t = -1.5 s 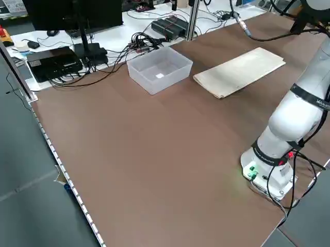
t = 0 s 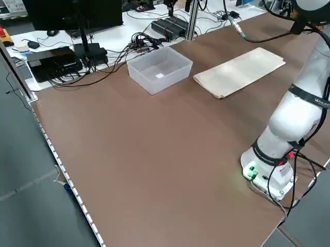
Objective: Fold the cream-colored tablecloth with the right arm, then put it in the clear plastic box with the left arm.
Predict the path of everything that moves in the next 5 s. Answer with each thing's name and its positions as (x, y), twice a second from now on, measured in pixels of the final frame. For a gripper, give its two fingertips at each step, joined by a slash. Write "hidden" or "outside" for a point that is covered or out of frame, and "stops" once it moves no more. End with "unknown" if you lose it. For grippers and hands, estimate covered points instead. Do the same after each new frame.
right gripper: (283, 14)/(290, 16) (280, 19)/(287, 22) (277, 25)/(284, 27) (274, 31)/(281, 33) (270, 40)/(277, 42) (269, 43)/(276, 45) (268, 46)/(275, 48) (268, 49)/(274, 51) (267, 51)/(274, 53) (267, 53)/(273, 53) (266, 53)/(272, 53)

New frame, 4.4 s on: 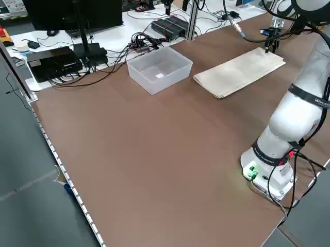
cream-colored tablecloth: (240, 72) (240, 72) (240, 72) (240, 72) (240, 72) (239, 72) (239, 73) (238, 73) (240, 71) (244, 69) (246, 66)
right gripper: (267, 52)/(273, 54) (266, 53)/(273, 53) (266, 54)/(272, 53) (266, 56)/(272, 54) (267, 57)/(271, 54) (266, 57)/(269, 54) (266, 57)/(267, 55) (265, 57)/(267, 55) (268, 52)/(270, 50) (271, 46)/(272, 44) (271, 41)/(273, 39)

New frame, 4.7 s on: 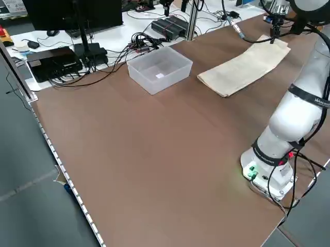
cream-colored tablecloth: (245, 67) (246, 65) (248, 62) (249, 58) (250, 57) (250, 56) (249, 55) (247, 56) (245, 57) (244, 59) (242, 60)
right gripper: (271, 44)/(273, 42) (271, 40)/(273, 38) (272, 35)/(274, 33) (274, 29)/(276, 27) (276, 24)/(277, 22) (275, 23)/(277, 21) (274, 23)/(275, 21) (268, 25)/(270, 23) (264, 28)/(265, 25) (260, 30)/(261, 28) (256, 32)/(257, 30)

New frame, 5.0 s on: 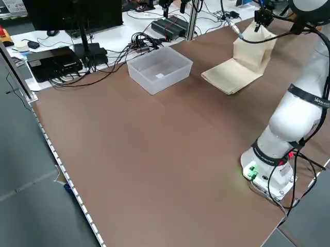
cream-colored tablecloth: (242, 60) (239, 62) (237, 64) (236, 66) (234, 67) (234, 68) (233, 68) (233, 71) (232, 74) stops
right gripper: (256, 32)/(257, 30) (251, 36)/(253, 34) (248, 40)/(250, 38) (245, 44)/(247, 42) (243, 47)/(245, 45) (242, 49)/(244, 47) (241, 50)/(243, 48) (240, 50)/(244, 50) (240, 51)/(245, 53) (240, 45)/(247, 47) (242, 36)/(249, 37)

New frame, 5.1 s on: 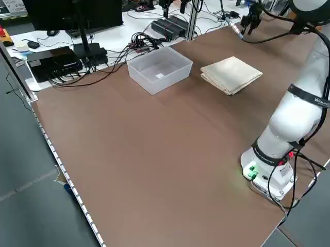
left gripper: (166, 17)/(183, 13) (170, 19)/(186, 15) (173, 21)/(190, 16) (183, 38)/(198, 32) (194, 58)/(207, 51) (205, 78)/(216, 69) (205, 78)/(213, 72) (205, 79)/(210, 75) (206, 79)/(208, 77) (209, 75)/(212, 73) (213, 70)/(215, 69)

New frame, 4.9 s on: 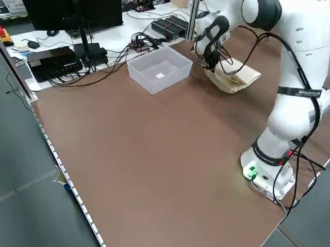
cream-colored tablecloth: (232, 75) (230, 78) (232, 80) (240, 81) (247, 83) (251, 86) (255, 86) stops
left gripper: (212, 72)/(214, 70) (217, 63)/(219, 61) (225, 59)/(227, 57) (237, 63)/(239, 62) (248, 68)/(249, 67) (255, 75)/(257, 73) (262, 79)/(264, 78) (264, 73)/(268, 71) (265, 65)/(272, 61) (260, 61)/(271, 56) (247, 64)/(260, 58)

